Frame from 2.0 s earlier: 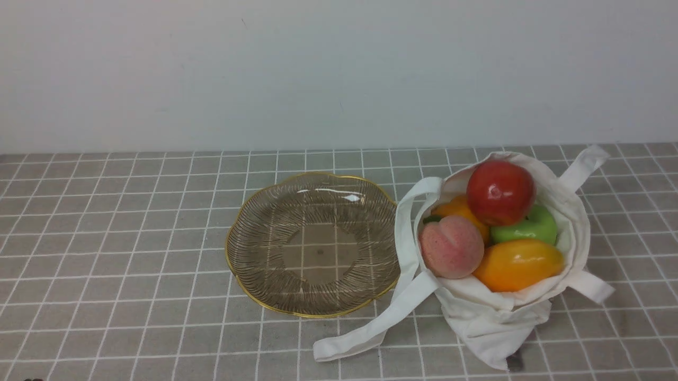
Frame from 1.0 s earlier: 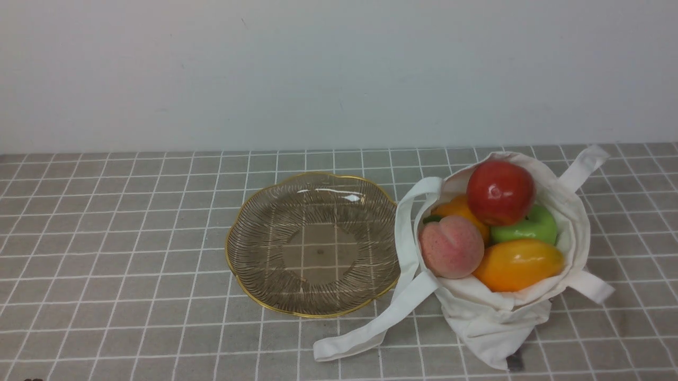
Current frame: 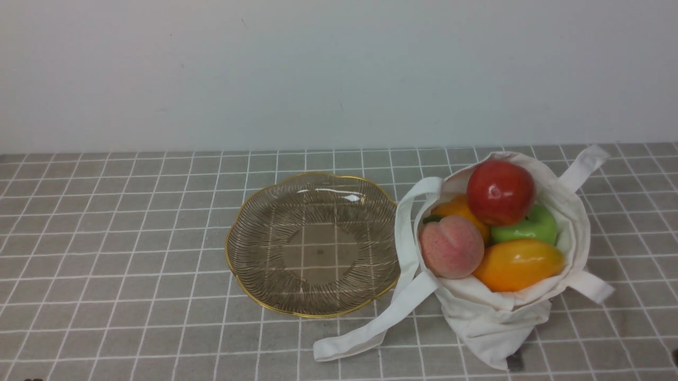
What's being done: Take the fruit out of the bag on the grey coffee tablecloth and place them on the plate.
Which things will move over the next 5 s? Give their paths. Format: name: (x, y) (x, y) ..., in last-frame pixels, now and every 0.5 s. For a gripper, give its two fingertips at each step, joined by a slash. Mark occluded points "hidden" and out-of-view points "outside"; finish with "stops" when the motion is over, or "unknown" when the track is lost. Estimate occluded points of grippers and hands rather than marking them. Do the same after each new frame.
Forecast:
red apple: (500, 193) (500, 193) (500, 193) (500, 193) (502, 192) (511, 190) (520, 188) (473, 195) (363, 211) (289, 223) (302, 226)
robot's right gripper: outside outside (670, 321)/(670, 321) (575, 279)/(585, 280) (503, 199)/(554, 201) (479, 183)/(531, 194) (483, 190)/(529, 198) (524, 178)/(578, 184) (314, 224)/(362, 210) (278, 235)/(318, 210) (291, 229)/(331, 200)

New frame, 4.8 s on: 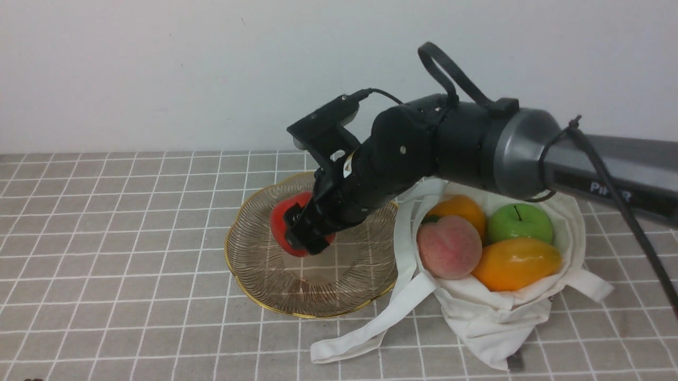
red apple: (303, 223) (300, 230) (298, 236) (294, 239) (291, 242) (288, 244) (284, 245) (280, 246) (275, 248) stops
robot's right gripper: (293, 239)/(329, 209) (300, 233)/(343, 204) (351, 173)/(383, 149) (492, 139)/(493, 139) (581, 246)/(581, 246) (567, 265)/(567, 265) (565, 288)/(565, 288) (651, 309)/(651, 308) outside outside outside

